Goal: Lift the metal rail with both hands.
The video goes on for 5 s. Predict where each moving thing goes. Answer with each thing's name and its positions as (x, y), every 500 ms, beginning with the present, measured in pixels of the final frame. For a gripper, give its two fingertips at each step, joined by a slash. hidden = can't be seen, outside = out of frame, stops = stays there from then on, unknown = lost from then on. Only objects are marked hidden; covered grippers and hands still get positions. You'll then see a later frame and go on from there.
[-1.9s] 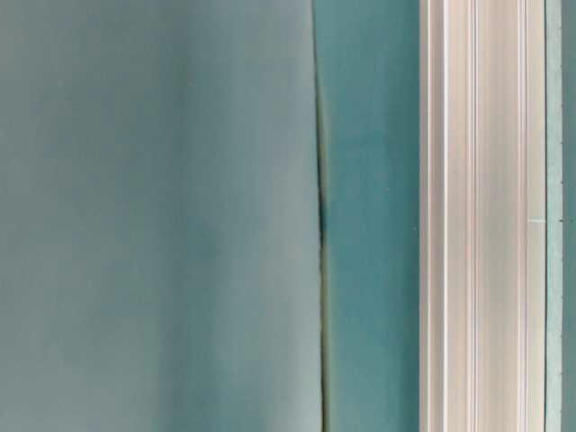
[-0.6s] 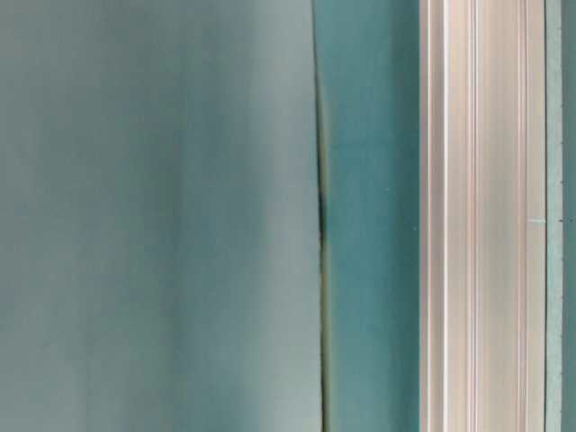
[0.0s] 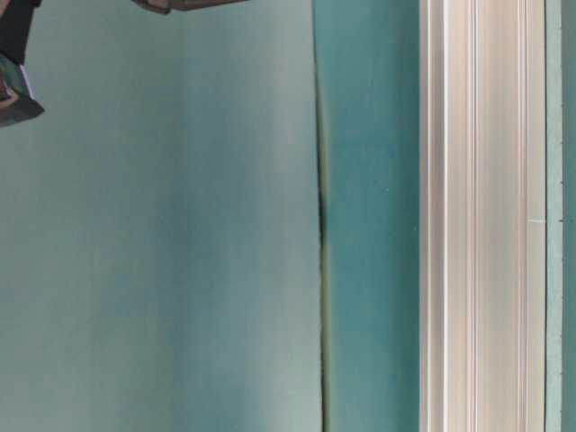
silver metal rail: (482, 219) (482, 219) (482, 219) (482, 219) (482, 219) (482, 219) (482, 219) (482, 219) (433, 220) (307, 221) (189, 220)
left gripper: outside outside outside (430, 420)/(450, 430) (446, 421)/(475, 430) (468, 421)/(512, 430) (491, 426)/(527, 430) (505, 430)/(527, 430) (502, 430)/(522, 430) outside outside
right gripper: outside (337, 11)/(339, 0) (385, 3)/(398, 0) (409, 9)/(431, 0) (441, 17)/(474, 0) (476, 25)/(523, 0) (500, 23)/(539, 0) (509, 18)/(536, 0) (464, 16)/(489, 0) (339, 14)/(359, 0) (209, 8)/(224, 0)

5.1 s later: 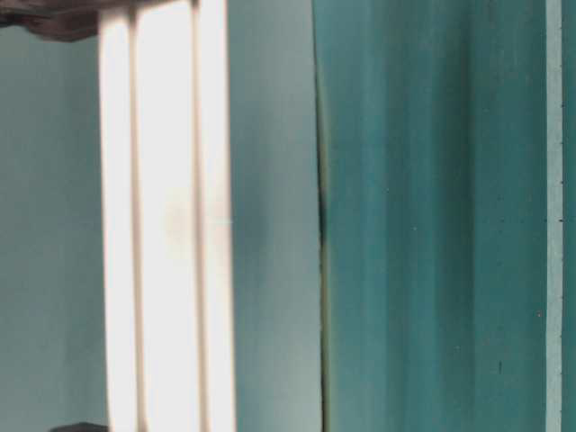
silver metal rail: (167, 220) (21, 209) hidden hidden hidden hidden hidden (302, 223) (383, 225) (439, 221) (466, 220)
left gripper: outside outside outside outside outside outside outside (333, 430)/(344, 430) (401, 430)/(417, 430) (460, 430)/(480, 430) (487, 429)/(508, 430)
right gripper: (184, 7)/(198, 0) outside outside outside outside outside outside (331, 29)/(346, 11) (415, 31)/(434, 13) (471, 22)/(492, 4) (495, 23)/(517, 6)

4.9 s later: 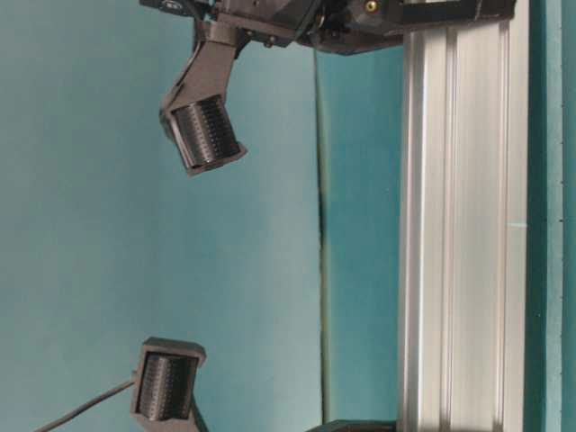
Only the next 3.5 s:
silver metal rail: (464, 221) (477, 216) (477, 218) (480, 218) stops
left gripper: (484, 430)/(506, 430) (497, 421)/(520, 430) (499, 423)/(521, 430) (501, 424)/(524, 430) (503, 425)/(526, 430) outside outside outside
right gripper: (493, 24)/(515, 7) (504, 18)/(525, 0) (505, 20)/(527, 2) (507, 21)/(528, 3) (508, 23)/(530, 4) (506, 23)/(531, 4) (498, 6)/(541, 1) (433, 7)/(463, 0)

